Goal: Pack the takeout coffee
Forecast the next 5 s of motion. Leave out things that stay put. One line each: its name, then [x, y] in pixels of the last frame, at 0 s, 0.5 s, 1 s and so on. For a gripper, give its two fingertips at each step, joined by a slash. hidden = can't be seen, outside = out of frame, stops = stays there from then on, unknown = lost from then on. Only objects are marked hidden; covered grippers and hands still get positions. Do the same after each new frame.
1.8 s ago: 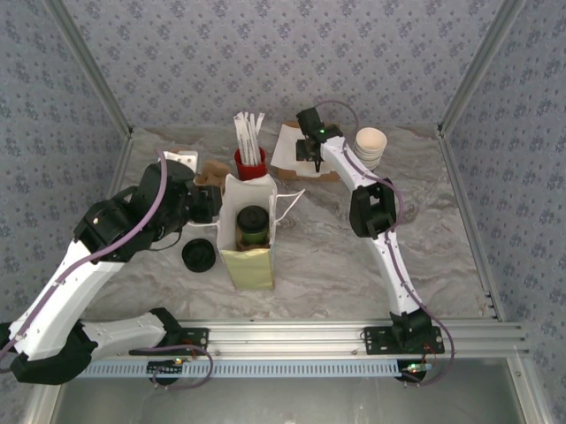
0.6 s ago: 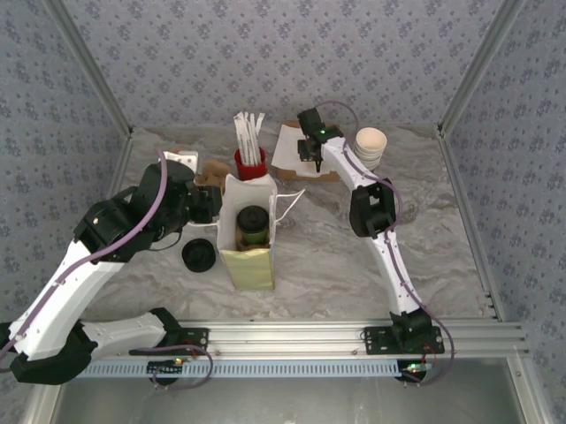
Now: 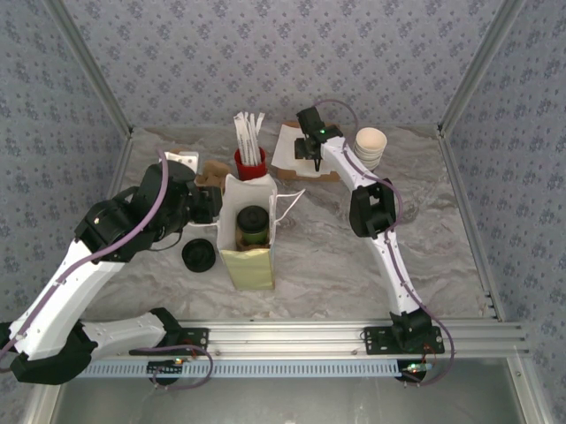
white paper napkin: [302, 151] [301, 151] [301, 150] [302, 141] [299, 111] [293, 85] [260, 117] [225, 156] [223, 173] [223, 187] [230, 192]
robot's left gripper: [201, 193]/[216, 193] [201, 194]/[217, 194] [201, 194]/[217, 194] [201, 194]/[217, 194] [201, 194]/[217, 194] [199, 191]/[218, 192] [195, 189]/[215, 191] [185, 204]/[206, 205] [180, 209]/[202, 211] [185, 212]/[206, 214] [187, 213]/[208, 215]
robot's right gripper: [302, 152]/[317, 152] [302, 155]/[317, 154] [306, 156]/[313, 156] [305, 142]/[307, 142] [304, 112]/[305, 112] [305, 91]/[306, 91] [279, 123]/[280, 123] [243, 164]/[244, 164] [231, 184]/[231, 184] [233, 193]/[234, 193] [239, 197]/[240, 197]

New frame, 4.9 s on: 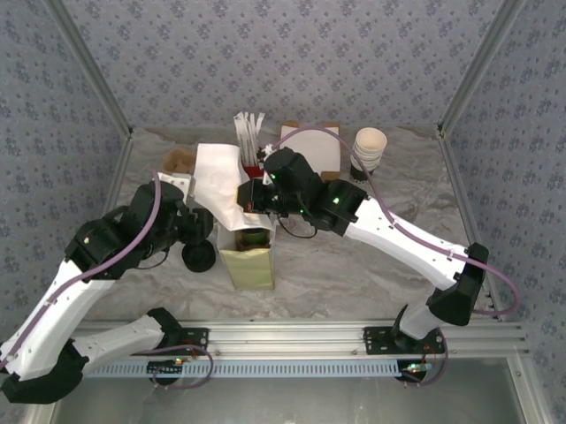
white paper napkin: [229, 191] [236, 199] [240, 205] [242, 210] [244, 214] [245, 215] [246, 216] [246, 216] [246, 218] [247, 220] [248, 222]
robot's left gripper: [187, 213]/[208, 215] [187, 214]/[208, 216] [187, 213]/[209, 214] [199, 213]/[221, 215] [202, 214]/[223, 215] [203, 213]/[224, 214] [206, 214]/[224, 214] [210, 210]/[220, 210] stops
robot's right gripper: [239, 196]/[239, 196] [246, 208]/[247, 208] [250, 214]/[251, 213] [252, 219]/[252, 219] [254, 222]/[255, 222] [256, 223]/[257, 223] [257, 225]/[259, 225] [253, 223]/[260, 221] [248, 212]/[253, 211] [241, 210]/[246, 209] [233, 199]/[244, 197]

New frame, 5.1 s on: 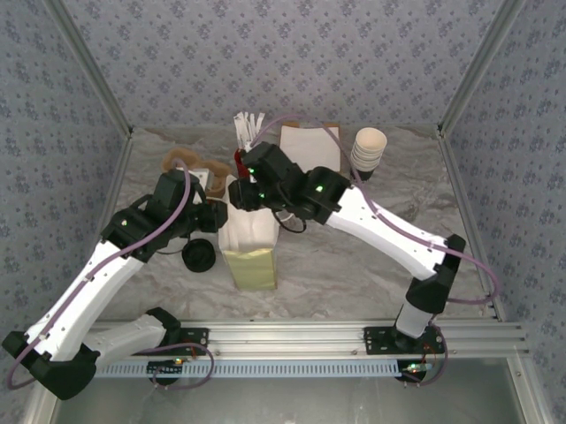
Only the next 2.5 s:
robot's left gripper: [212, 209]/[223, 209] [183, 168]/[212, 169] [126, 176]/[162, 165] [122, 221]/[153, 205] [131, 223]/[161, 210] [152, 211]/[181, 204]
robot's right gripper: [235, 192]/[247, 190] [305, 156]/[321, 155] [390, 176]/[417, 182] [403, 211]/[434, 223] [385, 206]/[415, 211] [378, 200]/[409, 202]

